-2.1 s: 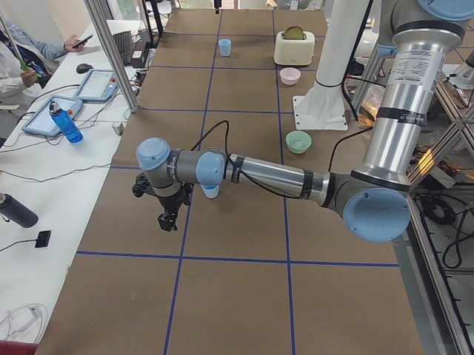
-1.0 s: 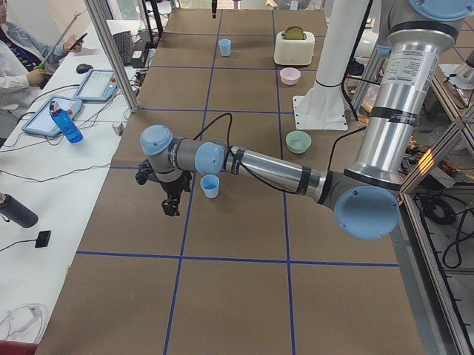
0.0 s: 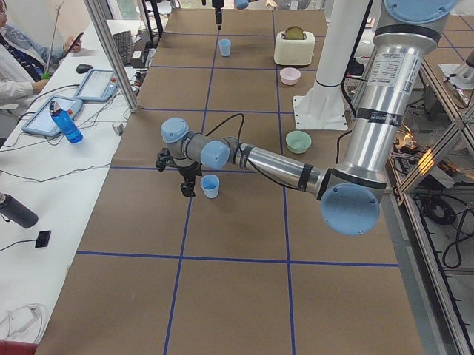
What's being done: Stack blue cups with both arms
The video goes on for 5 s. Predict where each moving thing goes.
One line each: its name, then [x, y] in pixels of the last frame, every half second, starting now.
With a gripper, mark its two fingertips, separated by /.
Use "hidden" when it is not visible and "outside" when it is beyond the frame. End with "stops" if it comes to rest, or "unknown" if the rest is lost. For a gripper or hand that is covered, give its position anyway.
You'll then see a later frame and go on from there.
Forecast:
light blue cup: [210, 186] [210, 186] [210, 186] [211, 178] [212, 159] [213, 141] [216, 126] [220, 117] [224, 109] [229, 105] [233, 102]
robot's left gripper: [193, 196]/[200, 177] [203, 196]/[209, 179] [208, 196]/[212, 185] [212, 192]/[213, 188] [210, 174]/[210, 174] [208, 150]/[208, 149] [217, 128]/[217, 128] [221, 121]/[221, 121] [226, 112]/[226, 112] [231, 107]/[231, 107] [234, 105]/[234, 105]
robot's right gripper: [220, 29]/[218, 24] [224, 30]/[222, 25] [225, 33]/[222, 27] [226, 35]/[223, 30] [226, 39]/[223, 33] [228, 40]/[225, 35] [228, 41]/[225, 36] [225, 42]/[222, 37] [225, 43]/[222, 38] [226, 43]/[224, 40] [225, 42]/[224, 41]

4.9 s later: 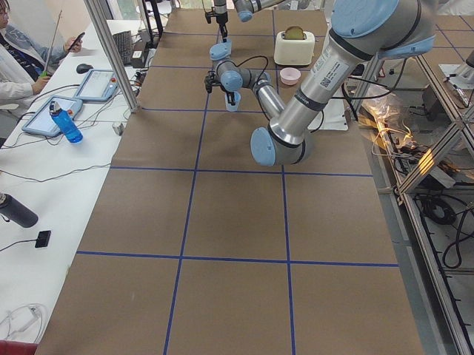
light blue cup: [224, 47] [224, 47] [221, 43] [219, 41] [219, 50] [220, 60] [226, 75] [229, 86] [231, 93] [231, 97] [232, 101]
robot's left gripper: [234, 105]/[234, 105] [234, 106]/[234, 106] [234, 108]/[234, 106] [230, 107]/[230, 95] [219, 116]/[220, 101] [207, 132]/[212, 116] [202, 154]/[210, 139] [202, 163]/[210, 147] stops
robot's right gripper: [225, 42]/[225, 41] [224, 42]/[223, 41] [221, 39]/[221, 39] [217, 34]/[217, 34] [217, 41]/[216, 41] [221, 54]/[221, 54] [227, 69]/[227, 69] [231, 80]/[231, 79] [230, 86]/[230, 86] stops

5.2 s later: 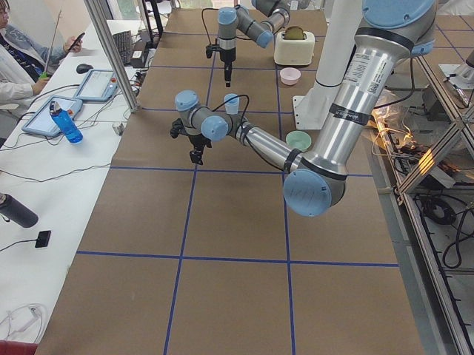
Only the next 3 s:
robot's left gripper: [201, 164]/[209, 148] [195, 164]/[204, 148] [181, 178]/[192, 161] [167, 213]/[181, 192] [169, 227]/[182, 204] [174, 232]/[185, 208] [176, 238]/[186, 213]
robot's right gripper: [228, 87]/[228, 82] [210, 65]/[211, 57] [198, 43]/[199, 36] [199, 26]/[201, 17] [210, 12]/[213, 5] [229, 5]/outside [232, 4]/outside

